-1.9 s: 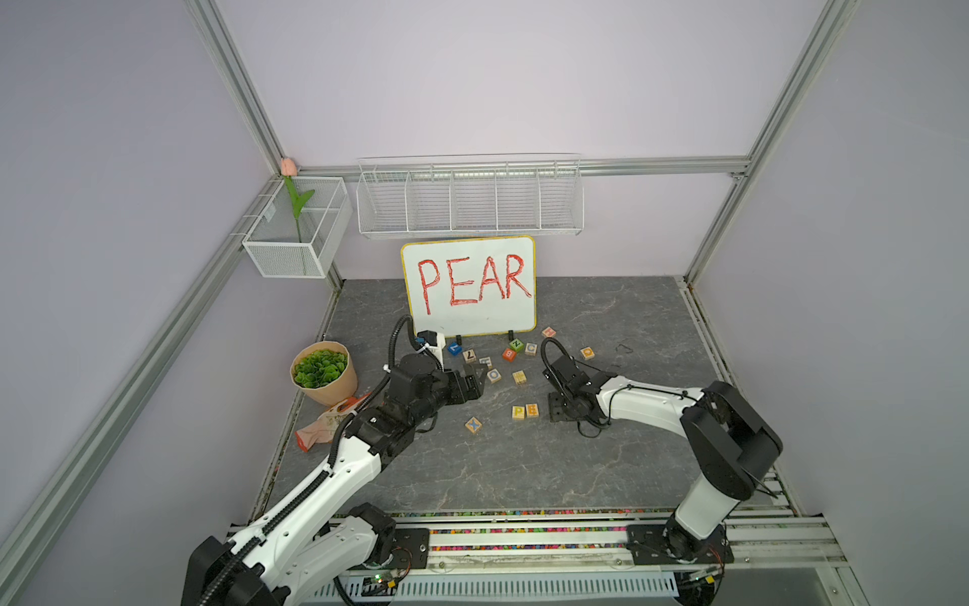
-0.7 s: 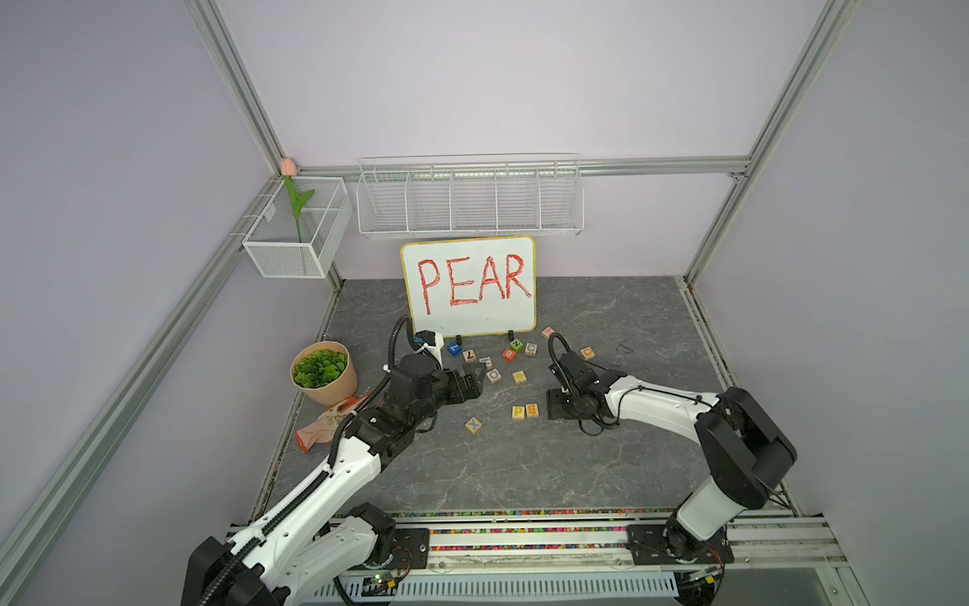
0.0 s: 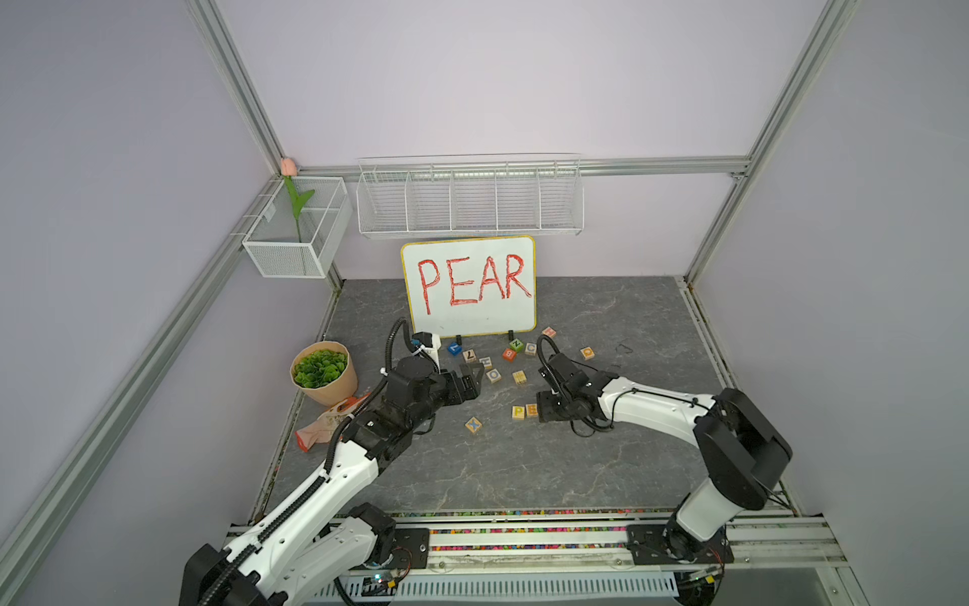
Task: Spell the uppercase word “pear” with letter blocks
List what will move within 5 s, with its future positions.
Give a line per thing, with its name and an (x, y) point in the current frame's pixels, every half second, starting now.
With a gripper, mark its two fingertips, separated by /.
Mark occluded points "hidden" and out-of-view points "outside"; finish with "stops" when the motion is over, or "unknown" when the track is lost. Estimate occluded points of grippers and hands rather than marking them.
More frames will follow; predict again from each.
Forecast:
robot's right gripper: (538, 407)/(560, 405) (554, 395)/(578, 388) (550, 399)/(570, 393) (553, 401)/(565, 398) (549, 409)/(560, 407) (541, 408)/(551, 407) (539, 409)/(551, 407) (540, 408)/(555, 405) (542, 406)/(559, 403) stops

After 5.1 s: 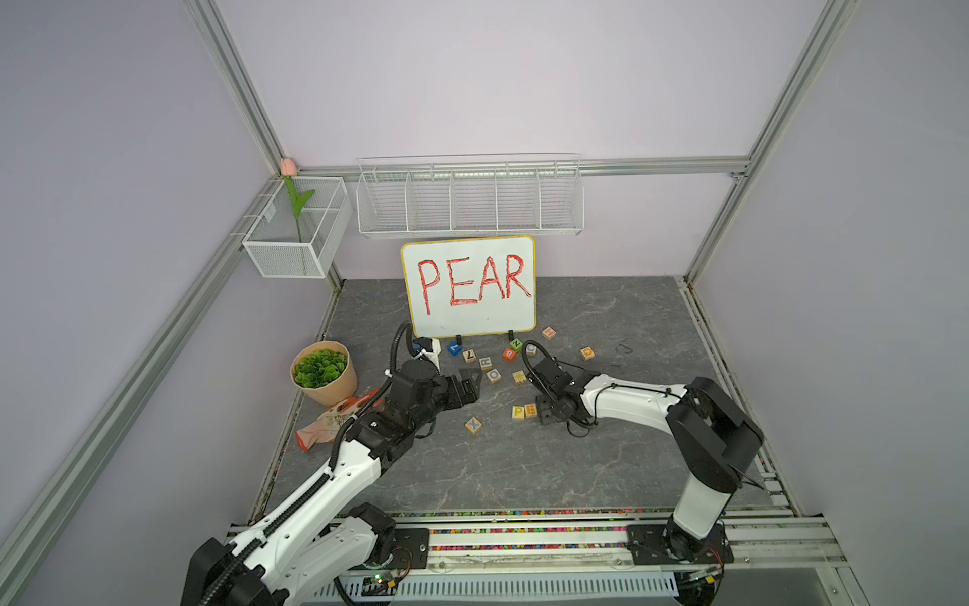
robot's left gripper: (447, 378)/(480, 372) (447, 378)/(481, 372) (447, 378)/(481, 372) (447, 378)/(481, 373) (447, 378)/(481, 373) (447, 378)/(481, 372) (447, 379)/(481, 373) (433, 379)/(469, 371) stops
robot's right gripper: (542, 409)/(566, 405) (550, 402)/(563, 400) (550, 401)/(564, 399) (547, 398)/(558, 397) (542, 401)/(552, 401) (540, 401)/(552, 401) (535, 379)/(552, 377) (490, 355)/(507, 350) (473, 362)/(491, 355) (478, 360)/(490, 356) (493, 358)/(503, 355)

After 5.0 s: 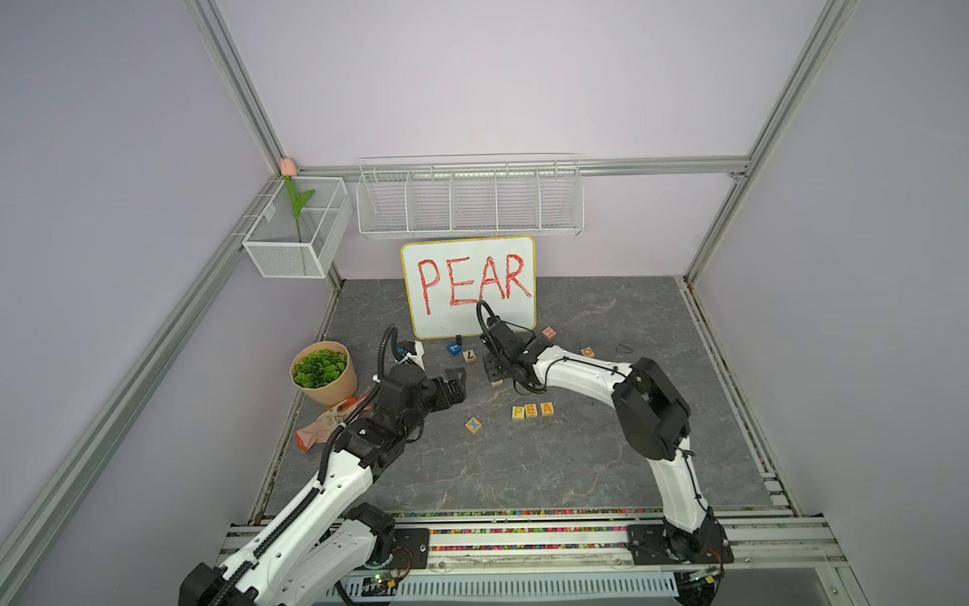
robot's left gripper: (429, 379)/(464, 371) (476, 377)/(509, 378) (491, 374)/(523, 378) (485, 369)/(517, 373) (483, 370)/(516, 373) stops
robot's right gripper: (491, 360)/(501, 357) (555, 373)/(566, 372) (569, 407)/(579, 410) (560, 404)/(577, 408) (555, 396)/(577, 387) (557, 412)/(574, 395) (559, 416)/(572, 402) (562, 416)/(572, 408) (560, 412)/(570, 406) (555, 407)/(564, 404) (552, 410)/(561, 408)

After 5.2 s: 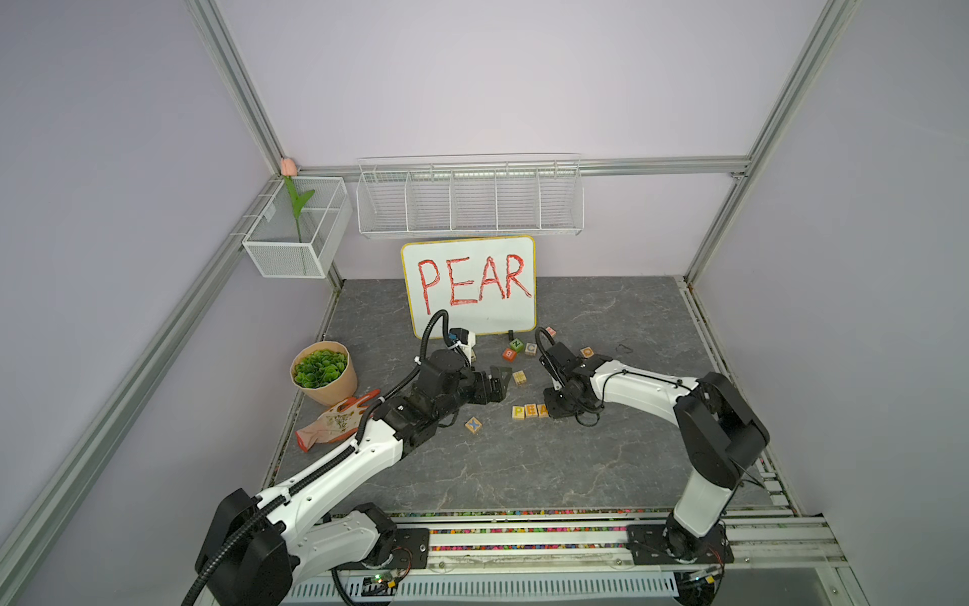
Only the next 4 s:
robot's left gripper: (476, 369)/(510, 371) (477, 370)/(511, 372) (477, 369)/(511, 372) (477, 369)/(511, 372) (422, 351)/(462, 348) (342, 379)/(382, 361) (356, 378)/(393, 366) (354, 362)/(391, 351) (358, 362)/(395, 352)
robot's right gripper: (551, 409)/(561, 407) (553, 411)/(564, 410) (551, 409)/(569, 408) (558, 398)/(582, 395) (599, 358)/(637, 357) (659, 363)/(697, 372) (650, 370)/(685, 377) (643, 358)/(677, 362) (641, 357)/(674, 360)

